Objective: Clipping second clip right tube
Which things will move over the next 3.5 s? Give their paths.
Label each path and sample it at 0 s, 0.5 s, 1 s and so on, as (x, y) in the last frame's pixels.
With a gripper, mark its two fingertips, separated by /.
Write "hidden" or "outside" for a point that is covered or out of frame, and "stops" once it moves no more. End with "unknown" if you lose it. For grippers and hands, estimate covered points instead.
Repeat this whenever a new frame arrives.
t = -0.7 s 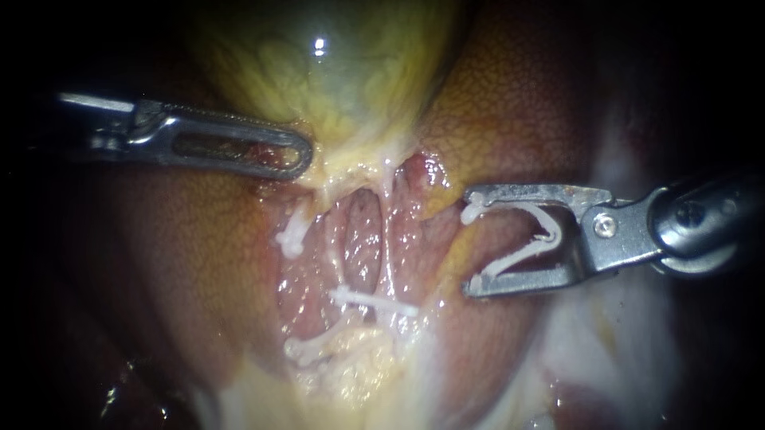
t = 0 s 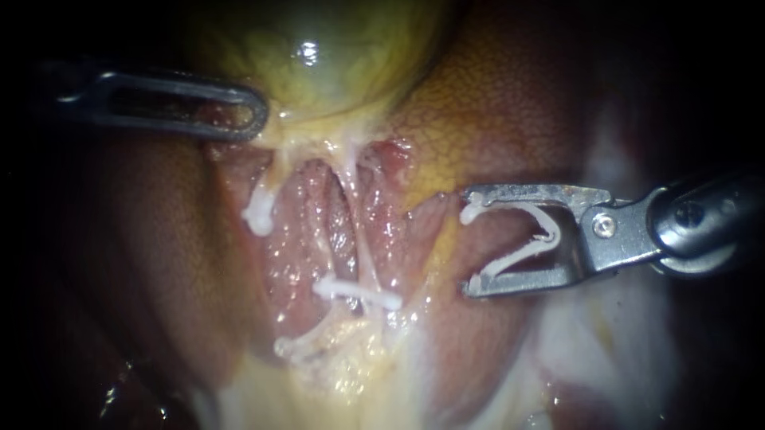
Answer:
white surgical clip: (514, 241) (499, 232) (469, 234) (423, 247) (377, 253) (362, 265) (353, 279) (347, 290)
left gripper: (267, 112)/(263, 123) (253, 100)/(249, 111) (248, 96)/(245, 107) (250, 101)/(246, 111) (250, 103)/(246, 114) stops
right gripper: (463, 195)/(465, 289) (451, 187)/(447, 279) (423, 195)/(414, 279) (385, 213)/(370, 290) (338, 226)/(329, 295) (316, 242)/(314, 305) (303, 260)/(307, 318) (292, 274)/(301, 328)

